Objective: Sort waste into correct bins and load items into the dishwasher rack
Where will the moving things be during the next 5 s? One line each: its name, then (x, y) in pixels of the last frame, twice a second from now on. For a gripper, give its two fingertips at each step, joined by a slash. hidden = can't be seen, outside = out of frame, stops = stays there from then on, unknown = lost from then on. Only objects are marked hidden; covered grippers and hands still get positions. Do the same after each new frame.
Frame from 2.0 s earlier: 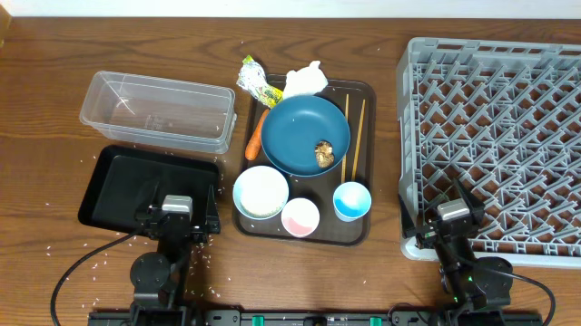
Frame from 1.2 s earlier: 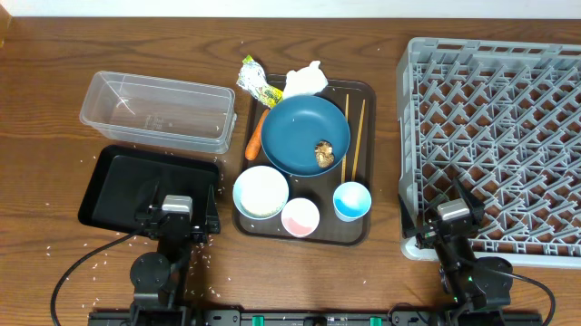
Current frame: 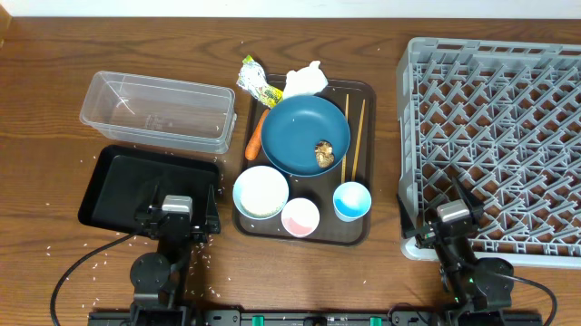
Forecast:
pink cup: (300, 217) (300, 217) (300, 217) (300, 217) (300, 217) (300, 217) (300, 217) (300, 217) (303, 218) (300, 216) (310, 187)
robot's left gripper: (159, 184)/(209, 189) (154, 175)/(207, 180) (159, 147)/(212, 151) (194, 110)/(240, 114) (228, 127)/(257, 129) (264, 185)/(291, 193) (272, 209)/(292, 214) (283, 210)/(289, 211) (293, 216)/(295, 216) (286, 207)/(287, 208) (287, 171)/(288, 171)
robot's right gripper: (399, 194)/(448, 177) (399, 198)/(450, 173) (402, 163)/(449, 152) (385, 128)/(427, 124) (387, 143)/(429, 148) (389, 151)/(432, 157) (389, 151)/(432, 157) (389, 151)/(432, 157) (389, 151)/(432, 157) (389, 151)/(432, 157) (378, 143)/(417, 146)

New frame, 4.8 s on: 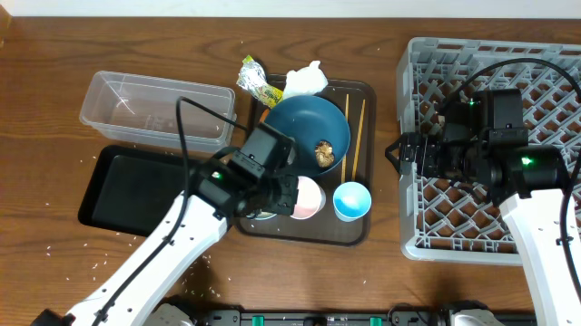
pink cup: (305, 197) (317, 172) (335, 158) (394, 144) (452, 131) (519, 163) (556, 203) (541, 205) stops
light blue cup: (351, 201) (351, 201) (351, 201) (351, 201) (351, 201) (351, 201) (351, 201) (351, 201) (351, 201) (349, 202) (331, 191)
robot's left gripper: (290, 192)/(291, 192) (292, 156)/(293, 156) (306, 148)/(306, 148) (303, 138)/(309, 148) (274, 114)/(292, 128) (269, 126)/(288, 135) (263, 132)/(285, 139) (273, 157)/(302, 168) (302, 172)/(332, 189) (324, 188)/(345, 202) (321, 190)/(322, 191)
robot's right gripper: (389, 151)/(432, 157) (355, 140)/(374, 123) (336, 167)/(334, 137) (329, 170)/(326, 150) (413, 124)/(427, 120) (549, 170)/(563, 191) (560, 196)/(571, 220) (545, 164)/(555, 200) (525, 143)/(549, 174) (524, 149)/(548, 182) (519, 151)/(546, 181)

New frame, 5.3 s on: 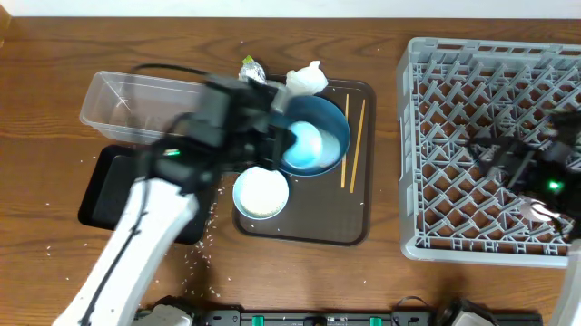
light blue cup: (309, 146) (317, 152) (320, 153) (385, 141) (494, 137) (579, 176) hidden (577, 213) hidden hidden hidden
robot's left gripper: (295, 137)/(296, 137) (300, 142)/(300, 142) (303, 143)/(303, 143) (293, 125)/(304, 138) (274, 114)/(289, 123) (274, 116)/(289, 124) (274, 116)/(289, 124) (269, 120)/(289, 128) (231, 145)/(269, 150) (233, 145)/(268, 148) (254, 133)/(283, 137)
robot's right gripper: (467, 142)/(497, 154) (353, 168)/(368, 130) (322, 180)/(326, 146) (350, 163)/(361, 141) (499, 144)/(524, 155) outside outside outside (468, 123)/(504, 143) (456, 131)/(499, 151) (453, 132)/(496, 152)

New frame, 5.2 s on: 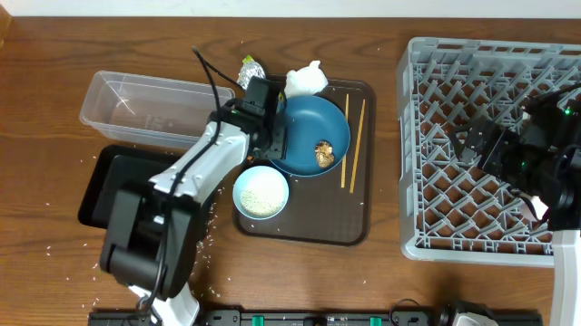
dark blue plate: (305, 136) (319, 140) (324, 152) (324, 157) (319, 155) (298, 141) (255, 142) (154, 183) (130, 168) (119, 160) (119, 160)
brown food scrap: (324, 153) (337, 157) (340, 167) (340, 171) (335, 169) (319, 155) (279, 154) (180, 187) hidden hidden hidden
wooden chopstick: (345, 140) (354, 143) (359, 146) stops
robot's left gripper: (257, 142)/(282, 145) (279, 152)/(288, 154) (283, 145)/(284, 145) (283, 147)/(284, 148) (279, 152)/(291, 155) (285, 146)/(286, 146) (195, 135)/(197, 135) (85, 194)/(87, 193) (95, 174)/(97, 174) (98, 168)/(99, 168) (98, 167)/(99, 167)

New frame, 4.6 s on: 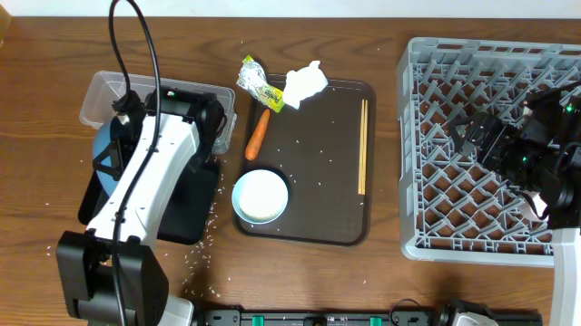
dark blue plate: (120, 160) (119, 160) (119, 159) (158, 155) (235, 141) (320, 127) (335, 131) (350, 126) (365, 122) (517, 77) hidden
robot's left gripper: (99, 168)/(100, 168) (97, 166)/(98, 166) (97, 162)/(98, 163) (101, 162)/(102, 162) (190, 113)/(192, 113) (277, 115)/(278, 115) (280, 115)/(281, 115) (281, 114)/(282, 114) (257, 107)/(310, 120) (247, 110)/(302, 125) (245, 115)/(300, 130)
robot's right gripper: (452, 125)/(492, 147) (452, 125)/(492, 147) (451, 125)/(492, 147) (451, 126)/(491, 148) (419, 121)/(449, 125) (357, 141)/(389, 130) (376, 131)/(406, 126) (375, 118)/(378, 117) (427, 109)/(427, 109) outside outside

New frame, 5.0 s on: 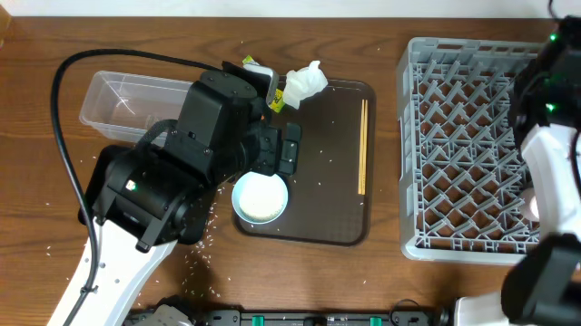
dark blue plate: hidden (577, 110) (568, 106) (565, 105) (561, 103) stops
robot's left gripper: (245, 115)/(300, 130) (245, 115)/(300, 131) (245, 116)/(299, 132) (243, 122)/(297, 137) (237, 124)/(291, 143) (220, 112)/(275, 125) (256, 78)/(301, 92) (286, 85)/(318, 100) (296, 92)/(314, 101) (298, 107)/(299, 107) (285, 56)/(305, 64)
robot's right gripper: outside outside (569, 71)/outside (480, 64)/(517, 37) (355, 129)/(389, 102) (319, 137)/(353, 133) (422, 91)/(474, 102) (451, 118)/(506, 132) (442, 117)/(496, 132) stops

